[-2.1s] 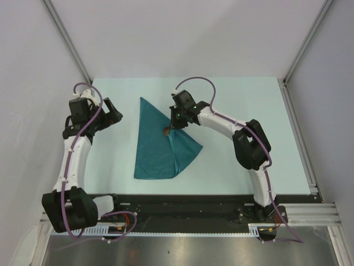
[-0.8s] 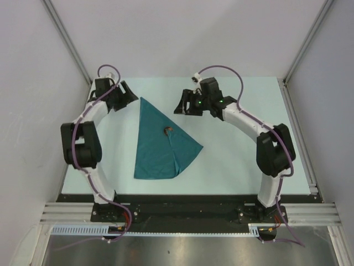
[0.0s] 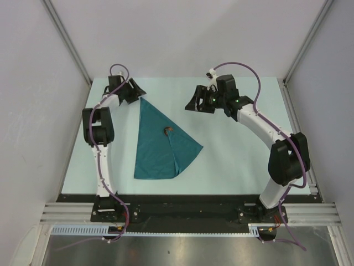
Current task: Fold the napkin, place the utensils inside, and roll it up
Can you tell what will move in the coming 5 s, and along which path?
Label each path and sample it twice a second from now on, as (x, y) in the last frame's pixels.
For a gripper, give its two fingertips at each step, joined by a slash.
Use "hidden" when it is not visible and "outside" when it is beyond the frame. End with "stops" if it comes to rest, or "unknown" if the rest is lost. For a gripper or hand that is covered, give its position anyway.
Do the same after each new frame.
teal cloth napkin: (161, 146) (161, 146) (161, 146) (162, 147) (163, 148) (164, 152) stops
robot's left gripper: (139, 99)/(146, 93) (143, 98)/(146, 95) (143, 97)/(143, 97) (146, 99)/(146, 99) (166, 105)/(166, 105) (181, 125)/(181, 125) (191, 136)/(191, 136) (196, 143)/(196, 143) (198, 144)/(207, 141) (171, 140)/(184, 135) (133, 144)/(145, 134)
robot's right gripper: (186, 108)/(196, 109) (186, 110)/(195, 111) (186, 110)/(195, 112) (186, 111)/(196, 112) (189, 120)/(199, 122) (193, 126)/(203, 127) (194, 128)/(204, 129) (194, 128)/(205, 129) (199, 126)/(210, 128) (198, 132)/(208, 132) (193, 153)/(200, 152)

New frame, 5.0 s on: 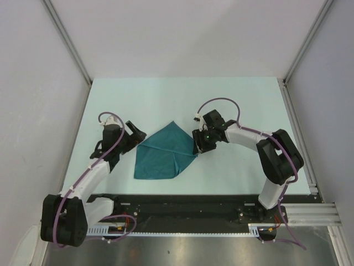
teal cloth napkin: (166, 153) (166, 153) (166, 153) (166, 153) (166, 153) (166, 153) (167, 153) (178, 149) (182, 148) stops
robot's left gripper: (132, 144)/(144, 134) (126, 146)/(138, 136) (125, 149)/(137, 138) (126, 150)/(138, 140) (129, 153)/(140, 144) (130, 153)/(141, 144) (129, 152)/(140, 143) (130, 140)/(140, 131) (132, 139)/(142, 130) (142, 145)/(151, 139) (152, 139)/(152, 139)
robot's right gripper: (193, 154)/(200, 152) (195, 153)/(195, 153) (197, 148)/(197, 148) (197, 147)/(205, 145) (191, 134)/(199, 133) (185, 135)/(190, 135) (186, 136)/(186, 136) (207, 140)/(207, 140) (203, 152)/(203, 152) (208, 147)/(214, 153) (202, 150)/(206, 153)

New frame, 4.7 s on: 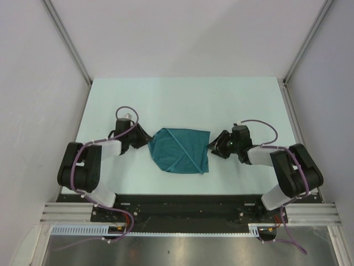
robot's left gripper: (148, 142)/(152, 139) (152, 135)/(152, 135) (148, 124)/(148, 124) (145, 135)/(145, 135) (137, 134)/(147, 127) (135, 131)/(147, 123) (130, 137)/(142, 128) (132, 147)/(144, 138) stops
robot's right gripper: (207, 147)/(212, 151) (203, 150)/(207, 155) (214, 141)/(220, 145) (211, 140)/(218, 145) (205, 139)/(211, 142) (205, 143)/(205, 143) (200, 160)/(202, 161) (195, 139)/(204, 140) (187, 130)/(194, 128) (184, 133)/(188, 132) (182, 134)/(182, 134)

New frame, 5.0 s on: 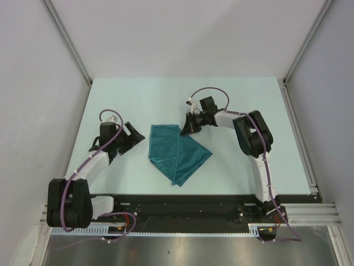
teal cloth napkin: (176, 153) (188, 139) (193, 134) stops
robot's left gripper: (132, 146)/(143, 137) (133, 147)/(144, 138) (152, 147)/(164, 141) (162, 151)/(173, 146) (161, 153)/(172, 147) (163, 153)/(174, 148) (170, 153)/(178, 149) (175, 153)/(176, 153) (177, 154)/(177, 154) (178, 156)/(178, 156) (175, 158)/(175, 158)
robot's right gripper: (182, 135)/(182, 135) (204, 125)/(204, 125) (210, 127)/(219, 132) (211, 148)/(219, 152) (210, 147)/(213, 149) (211, 147)/(211, 147) (211, 147)/(211, 147) (211, 147)/(211, 147) (209, 143)/(217, 146) (190, 154)/(202, 146) (182, 167)/(190, 155)

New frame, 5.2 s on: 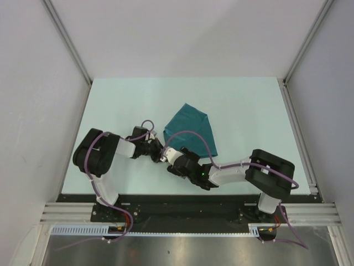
robot's left gripper: (175, 158)/(175, 158) (175, 157)/(175, 157) (169, 155)/(175, 149) (157, 153)/(166, 146) (160, 144)/(171, 143) (172, 145)/(181, 150) (173, 143)/(184, 149) (175, 145)/(184, 151) (173, 148)/(180, 152) (176, 151)/(176, 151) (174, 150)/(174, 150)
robot's right gripper: (180, 165)/(188, 153) (185, 157)/(188, 153) (184, 156)/(184, 156) (184, 156)/(184, 156) (184, 155)/(184, 155) (185, 154)/(185, 154) (185, 154)/(185, 154) (185, 154)/(185, 154) (185, 154)/(185, 154) (184, 154)/(185, 154) (189, 146)/(195, 142)

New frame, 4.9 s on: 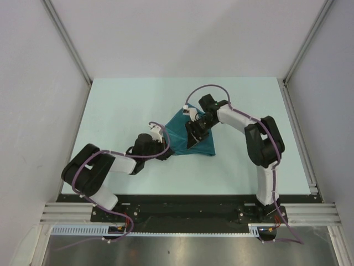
robot's right gripper: (187, 148)/(193, 145) (195, 151)/(204, 143) (194, 154)/(203, 144) (203, 155)/(206, 150) (204, 146)/(204, 146) (206, 144)/(206, 143) (207, 134)/(215, 131) (204, 149)/(213, 144) (209, 145)/(214, 142) (209, 138)/(210, 138) (206, 138)/(209, 136)

